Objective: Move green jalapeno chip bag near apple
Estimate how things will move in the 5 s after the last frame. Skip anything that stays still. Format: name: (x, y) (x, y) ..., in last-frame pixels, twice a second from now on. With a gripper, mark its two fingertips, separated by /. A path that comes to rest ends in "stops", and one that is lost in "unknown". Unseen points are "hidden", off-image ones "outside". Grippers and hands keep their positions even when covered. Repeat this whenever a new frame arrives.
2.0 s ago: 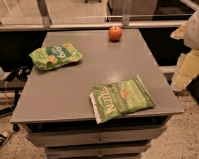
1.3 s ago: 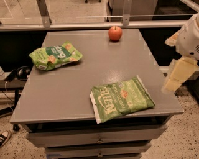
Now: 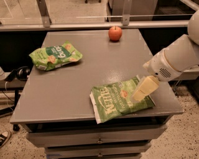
green Kettle jalapeno chip bag: (121, 99) (121, 99) (122, 97) (123, 95) (133, 86) (147, 73) (154, 66) (150, 56) (146, 47) (135, 38) (128, 37)
robot gripper: (133, 102)/(144, 66) (127, 106)/(139, 71) (125, 104)/(133, 79) (124, 97)/(127, 87) (133, 85)/(134, 79) (147, 69)/(148, 64) (154, 61)/(155, 56) (150, 52)/(151, 48) (146, 43)/(148, 39) (136, 34)/(137, 31) (129, 34)/(130, 31)

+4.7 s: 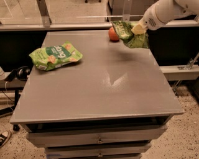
green Kettle jalapeno chip bag: (131, 35) (126, 38) (125, 41) (125, 44) (126, 47) (127, 50) (128, 53) stops
robot gripper: (132, 31)/(133, 29) (127, 35)/(128, 32) (125, 39)/(126, 35) (125, 41)/(126, 37) (127, 45)/(128, 33) (128, 49)/(130, 27) (130, 53)/(133, 20) (127, 46)/(135, 15) (124, 42)/(138, 13) (126, 45)/(141, 18) (127, 49)/(143, 22)

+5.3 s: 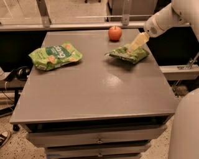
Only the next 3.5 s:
green Kettle jalapeno chip bag: (128, 53) (128, 53) (128, 52) (128, 51) (129, 49) stops
robot gripper: (128, 51)/(145, 25) (125, 53)/(139, 36) (123, 52)/(132, 42) (123, 49)/(128, 42) (123, 45)/(130, 37) (125, 43)/(135, 32) (129, 44)/(145, 25) (145, 47)/(163, 22)

